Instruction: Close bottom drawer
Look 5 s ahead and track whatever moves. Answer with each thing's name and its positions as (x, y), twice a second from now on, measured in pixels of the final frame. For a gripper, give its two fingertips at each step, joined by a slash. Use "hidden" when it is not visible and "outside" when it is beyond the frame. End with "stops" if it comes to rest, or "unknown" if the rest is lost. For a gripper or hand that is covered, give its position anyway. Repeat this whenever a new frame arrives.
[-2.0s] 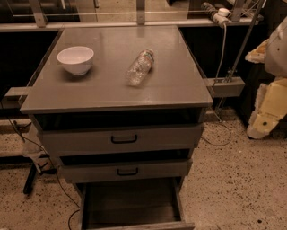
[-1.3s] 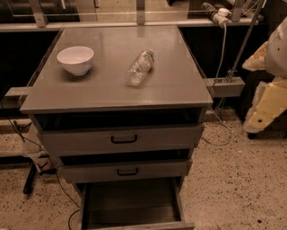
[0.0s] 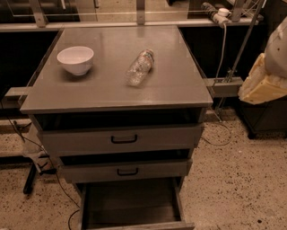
robot gripper: (239, 94)/(241, 98) (233, 125)/(234, 129) (219, 167)/(221, 171) (219, 176)/(221, 180) (216, 190)/(217, 194) (194, 215)/(196, 219) (178, 228)/(180, 228) (178, 228)/(180, 228) outside outside outside

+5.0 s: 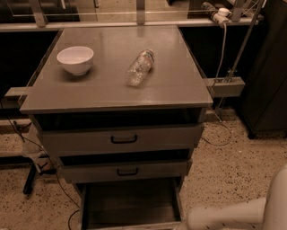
robot gripper: outside outside outside outside outside outside (164, 228)/(165, 228) (164, 228)/(165, 228) (162, 228)/(163, 228) (159, 228)/(161, 228) (156, 228)/(158, 228)

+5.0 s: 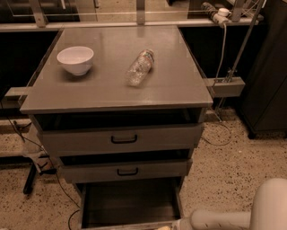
robot gripper: (156, 228)/(158, 228) (158, 228)/(160, 228) (161, 228)/(162, 228) (163, 228)/(164, 228) (163, 228)/(163, 228) (162, 228)/(163, 228) (162, 228)/(163, 228) (160, 228)/(159, 228) (157, 225)/(152, 228) (157, 225)/(152, 228) (159, 227)/(157, 228)

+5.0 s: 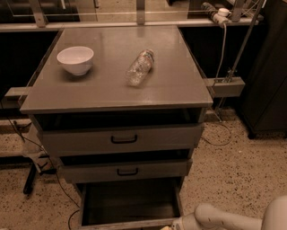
grey bottom drawer: (132, 204) (132, 204) (132, 203) (131, 200) (130, 198) (130, 198) (130, 198) (130, 198) (130, 198) (130, 196) (130, 193)
robot gripper: (159, 227)/(157, 228) (158, 228)/(158, 228) (158, 225)/(158, 227) (158, 220)/(158, 223) (157, 216)/(157, 219) (155, 216)/(155, 219) (152, 216)/(153, 220) (152, 216)/(153, 220) (152, 216)/(153, 220) (151, 210)/(146, 223) (151, 207)/(143, 224)

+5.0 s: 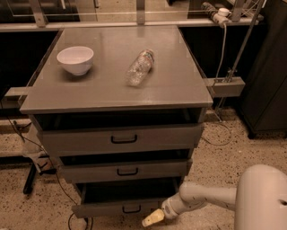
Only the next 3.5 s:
grey bottom drawer: (130, 193) (130, 191) (130, 190) (129, 189) (129, 188) (129, 186) stops
robot gripper: (151, 207)/(143, 224) (151, 210)/(147, 223) (152, 216)/(152, 220) (151, 210)/(152, 214) (151, 205)/(152, 209) (150, 200)/(152, 203) (150, 195)/(152, 198) (150, 195)/(152, 198)

